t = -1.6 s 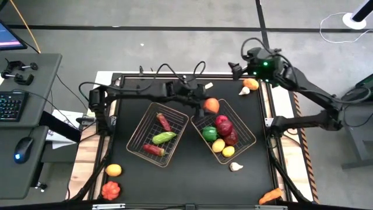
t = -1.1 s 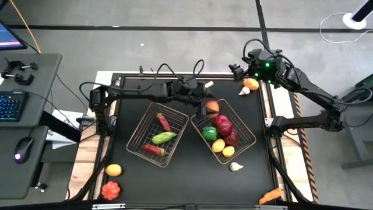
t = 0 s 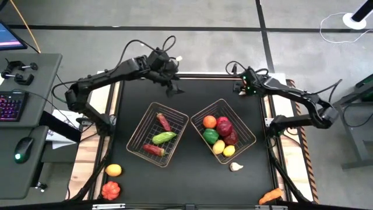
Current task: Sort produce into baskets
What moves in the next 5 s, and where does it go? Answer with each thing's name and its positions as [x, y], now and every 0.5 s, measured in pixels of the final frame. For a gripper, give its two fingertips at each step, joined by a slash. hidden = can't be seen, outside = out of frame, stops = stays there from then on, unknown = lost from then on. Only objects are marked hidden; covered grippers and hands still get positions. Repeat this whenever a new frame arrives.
white garlic bulb: [245, 91] [245, 91] [245, 91] [245, 91] hidden hidden [174, 124] [176, 125] stops
left gripper: [184, 92]/[181, 85] [177, 91]/[173, 82] [168, 92]/[165, 82] [161, 90]/[157, 80] [162, 88]/[158, 78] [164, 85]/[160, 77] [166, 83]/[163, 77] [168, 83]/[164, 77] stops
right gripper: [235, 86]/[242, 96] [237, 86]/[244, 96] [238, 87]/[245, 95] [234, 84]/[238, 91] [205, 75]/[208, 81] [192, 93]/[195, 101] [178, 111]/[182, 120] [204, 117]/[208, 131] [236, 146]/[239, 161] [238, 163]/[238, 175] [234, 162]/[232, 172]

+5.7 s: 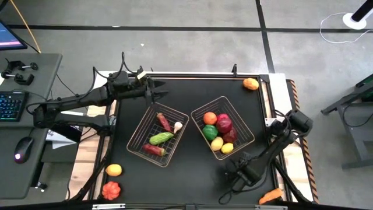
white garlic bulb: hidden [241, 174] [243, 170] hidden hidden hidden [194, 129] [179, 123] [164, 124] [158, 127] [157, 127]
left gripper: [168, 92]/[166, 82] [169, 90]/[165, 81] [168, 90]/[164, 84] [168, 93]/[164, 87] [168, 94]/[164, 89] [168, 95]/[164, 89] [168, 96]/[165, 89] [150, 95]/[151, 86] [142, 96]/[144, 86] [151, 120]/[154, 109] [146, 155]/[152, 143]
right gripper: [231, 163]/[228, 172] [239, 168]/[239, 177] [246, 163]/[241, 174] [241, 165]/[236, 174] [234, 168]/[232, 175] [221, 154]/[218, 162] [203, 133]/[200, 142] [180, 119]/[178, 128] [166, 117]/[166, 128] [183, 106]/[186, 118] [209, 102]/[214, 114]

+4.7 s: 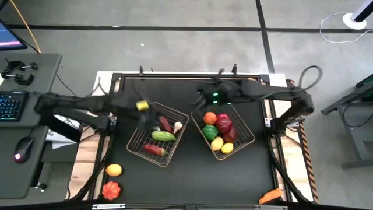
small red-orange pumpkin: [111, 190] [111, 190] hidden hidden hidden [111, 191] [111, 192] [111, 192] [113, 194] [115, 196] [118, 198]
left gripper: [155, 131]/[160, 120] [142, 166]/[149, 155] [113, 197]/[118, 187] [111, 197]/[117, 187] [109, 197]/[116, 186] [107, 197]/[116, 186] [108, 198]/[116, 187] [109, 198]/[115, 186] [112, 200]/[118, 188] [116, 203]/[120, 190] [119, 205]/[123, 192]
right gripper: [193, 99]/[196, 112] [217, 104]/[222, 114] [214, 114]/[221, 125] stops

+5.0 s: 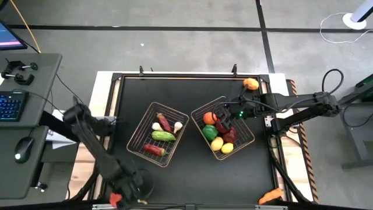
small red-orange pumpkin: [118, 198] [149, 150] [160, 120] [165, 126] [163, 131] [165, 143] [168, 141] stops
left gripper: [119, 205]/[123, 192] [150, 156]/[150, 142] [164, 126]/[158, 113] [168, 131]/[162, 118] [165, 134]/[160, 118] [163, 133]/[161, 117] [167, 109]/[164, 99] [175, 86]/[171, 81] [171, 75]/[167, 69] [164, 66]/[159, 57] [157, 58]/[152, 47]
right gripper: [214, 114]/[221, 125] [212, 111]/[220, 123] [209, 105]/[218, 119] [206, 100]/[216, 116] [206, 97]/[216, 113] [207, 93]/[217, 110] [221, 80]/[226, 88] [232, 72]/[239, 80] [237, 75]/[245, 79] [242, 79]/[251, 80] [245, 83]/[253, 80]

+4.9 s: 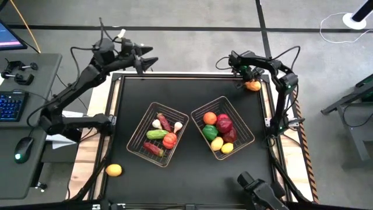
orange-brown potato: [252, 85] [245, 80] [205, 98] [166, 119] [164, 124] [167, 127] [170, 126] stops
orange carrot: hidden [270, 196] [270, 196] [270, 196] [270, 196] [270, 196] [270, 196] [270, 196] [270, 196] [248, 185] [220, 172]
left gripper: [158, 59]/[153, 48] [153, 56]/[148, 43] [152, 65]/[154, 52] [152, 82]/[161, 69] [146, 114]/[159, 99] [129, 137]/[148, 118] [121, 144]/[140, 123] [125, 140]/[142, 119] [129, 135]/[144, 115] [132, 131]/[144, 112] [134, 127]/[144, 108]
right gripper: [246, 83]/[255, 80] [239, 81]/[248, 77] [204, 96]/[208, 100] [169, 114]/[169, 124] [167, 117]/[166, 128] [172, 120]/[170, 136] [193, 134]/[192, 155] [227, 160]/[225, 175] [261, 186]/[259, 196] [248, 181]/[245, 189] [222, 168]/[220, 176]

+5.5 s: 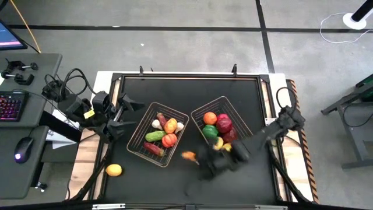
orange carrot: [192, 158] [185, 162] [182, 164] [181, 164] [181, 164] [180, 163] [176, 162] stops
left gripper: [136, 123]/[145, 105] [130, 131]/[142, 112] [132, 133]/[141, 114] [140, 129]/[143, 111] [143, 130]/[144, 112] [141, 136]/[142, 117] stops
right gripper: [197, 155]/[195, 163] [177, 138]/[173, 147] [183, 147]/[180, 158] [187, 158]/[185, 170] [184, 159]/[180, 170] [183, 159]/[178, 167] [179, 156]/[174, 165] [178, 157]/[172, 165] [177, 157]/[172, 165] [178, 157]/[172, 165] [180, 158]/[173, 167]

